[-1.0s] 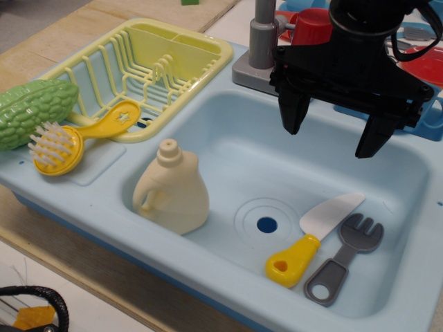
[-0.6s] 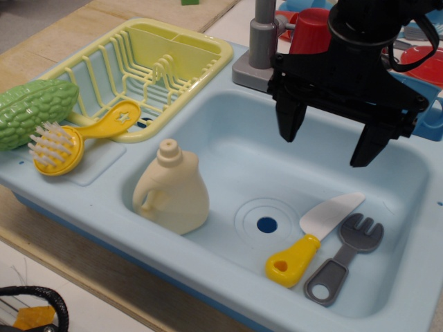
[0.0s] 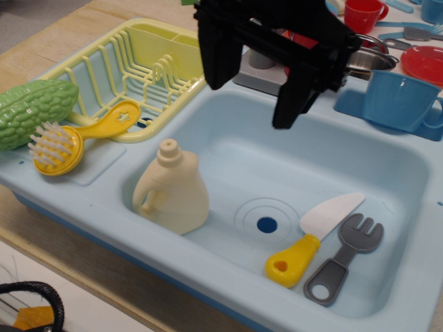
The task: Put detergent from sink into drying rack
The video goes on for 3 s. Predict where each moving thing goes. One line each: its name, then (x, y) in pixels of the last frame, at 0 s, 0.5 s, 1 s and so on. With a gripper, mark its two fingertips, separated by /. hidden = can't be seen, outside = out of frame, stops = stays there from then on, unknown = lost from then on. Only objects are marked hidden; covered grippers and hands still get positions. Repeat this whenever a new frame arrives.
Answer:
cream detergent bottle: (172, 191) (172, 191) (172, 191) (172, 191) (176, 190) (179, 146) (158, 18)
black robot gripper: (216, 88)/(281, 128) (167, 106)/(225, 150) (142, 129)/(190, 167) (144, 160)/(189, 196) (156, 167)/(192, 194) (159, 115)/(195, 144) (142, 0)/(176, 4)

